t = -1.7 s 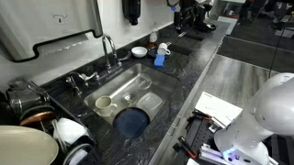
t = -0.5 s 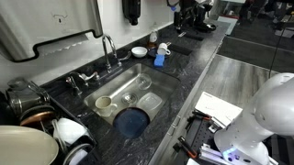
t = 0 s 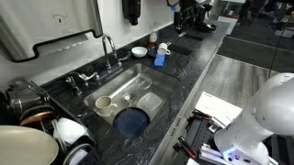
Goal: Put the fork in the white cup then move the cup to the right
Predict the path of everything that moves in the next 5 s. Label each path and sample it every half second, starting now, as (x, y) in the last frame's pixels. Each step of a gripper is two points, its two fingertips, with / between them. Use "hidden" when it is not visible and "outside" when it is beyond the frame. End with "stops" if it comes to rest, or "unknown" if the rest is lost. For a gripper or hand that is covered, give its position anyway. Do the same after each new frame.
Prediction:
gripper: (190, 26)/(180, 33) (190, 26)/(180, 33) (190, 26)/(180, 33) (190, 26)/(180, 33) (190, 26)/(180, 33) (190, 26)/(180, 33) (190, 26)/(180, 33) (190, 26)/(180, 33) (190, 26)/(180, 33) (190, 26)/(179, 33) (179, 38)/(169, 44)

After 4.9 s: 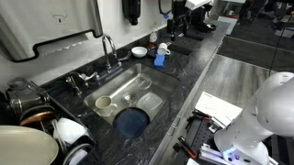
gripper: (183, 34)/(173, 40) (165, 48)/(157, 54) (158, 58)/(152, 65) (151, 63)/(144, 72) (137, 79)/(130, 94) (139, 91)/(135, 107) (136, 93)/(134, 110) (134, 99)/(134, 116) (134, 102)/(133, 119) (131, 106)/(128, 122) (130, 107)/(126, 121)

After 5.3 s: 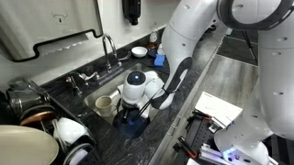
metal fork: hidden hidden hidden hidden (119, 108) (116, 104) (113, 104) (108, 111) (106, 107) (104, 103) (100, 105)
gripper: (128, 108)/(124, 121) (127, 107)/(124, 116) (128, 109)/(127, 111) (125, 107)/(125, 108) (122, 103)/(122, 103) (120, 101)/(119, 102) (115, 94)/(114, 95) (110, 112)/(110, 113) (109, 104)/(109, 104) (108, 98)/(108, 99) (111, 97)/(106, 101)

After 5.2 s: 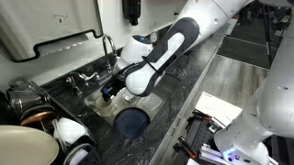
white cup: (105, 106) (105, 106) (105, 106) (105, 106) (105, 106) (105, 106) (105, 106) (105, 106) (108, 100) (111, 95) (122, 86)
metal fork: (98, 105) (98, 105) (98, 105) (98, 105) (98, 105) (98, 105) (98, 105) (97, 105) (100, 99) (104, 94) (115, 85)
gripper: (113, 95)/(106, 100) (123, 83)/(114, 94) (124, 90)/(120, 104) (123, 99)/(119, 113) (120, 111)/(115, 124) (117, 105)/(111, 117) (113, 102)/(107, 113) (112, 107)/(109, 112) (113, 108)/(111, 110) (117, 97)/(116, 99) (128, 86)/(127, 88)

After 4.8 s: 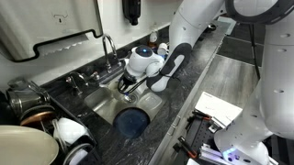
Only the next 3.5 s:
white cup: (117, 88) (130, 84) (135, 85) stops
metal fork: (109, 88) (123, 82) (129, 82) stops
gripper: (123, 90)/(122, 91) (135, 84)/(133, 85) (139, 84)/(137, 85) (137, 85)/(135, 86) (140, 84)/(133, 88) (142, 82)/(132, 88) (147, 84)/(137, 91) (147, 73)/(138, 80)

